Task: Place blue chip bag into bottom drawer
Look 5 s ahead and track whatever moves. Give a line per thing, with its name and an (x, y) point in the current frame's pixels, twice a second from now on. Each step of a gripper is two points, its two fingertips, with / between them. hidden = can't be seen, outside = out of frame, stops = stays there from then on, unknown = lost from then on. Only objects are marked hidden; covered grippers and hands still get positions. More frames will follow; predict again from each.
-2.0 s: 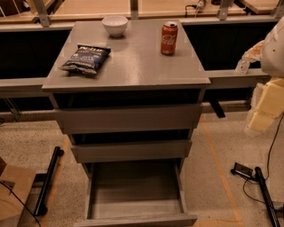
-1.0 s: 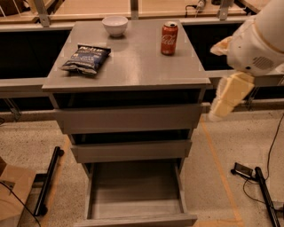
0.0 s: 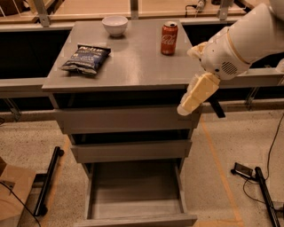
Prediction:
blue chip bag: (86, 59) (86, 59) (86, 59) (86, 59) (86, 59) (86, 59) (86, 59) (81, 59) (77, 59) stops
robot gripper: (182, 112)/(188, 53) (153, 97)/(166, 46) (124, 79)/(144, 38) (123, 80)/(144, 40) (117, 79)/(142, 45) (105, 76)/(132, 47) (95, 74)/(122, 47) (83, 71)/(111, 43) (70, 68)/(99, 39) (64, 72)/(91, 43) (65, 73)/(87, 47)

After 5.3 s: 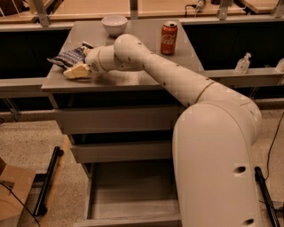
blue chip bag: (75, 58) (76, 59) (87, 59) (112, 69) (134, 91) (145, 109) (130, 117) (130, 139) (130, 153) (128, 164) (127, 174)
robot gripper: (65, 74)/(85, 49) (73, 66)/(83, 53) (86, 59)/(91, 54) (110, 67)/(115, 61) (131, 88)/(136, 82) (142, 105)/(146, 100) (127, 113)/(131, 109) (127, 136)/(130, 131) (126, 150)/(130, 145) (125, 160)/(128, 156) (124, 171)/(127, 166)

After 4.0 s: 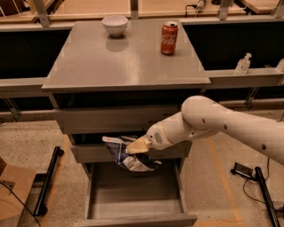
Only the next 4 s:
blue chip bag: (130, 153) (128, 164) (127, 174) (125, 181) (126, 181) (128, 186) (133, 191) (134, 199) (134, 201)
robot gripper: (126, 150)/(130, 145) (125, 160)/(128, 156) (124, 171)/(127, 166) (123, 177)/(125, 173) (123, 178)/(126, 174) (126, 182)/(128, 178) (130, 188)/(132, 184) (132, 195)/(134, 191) (129, 200)/(132, 195)

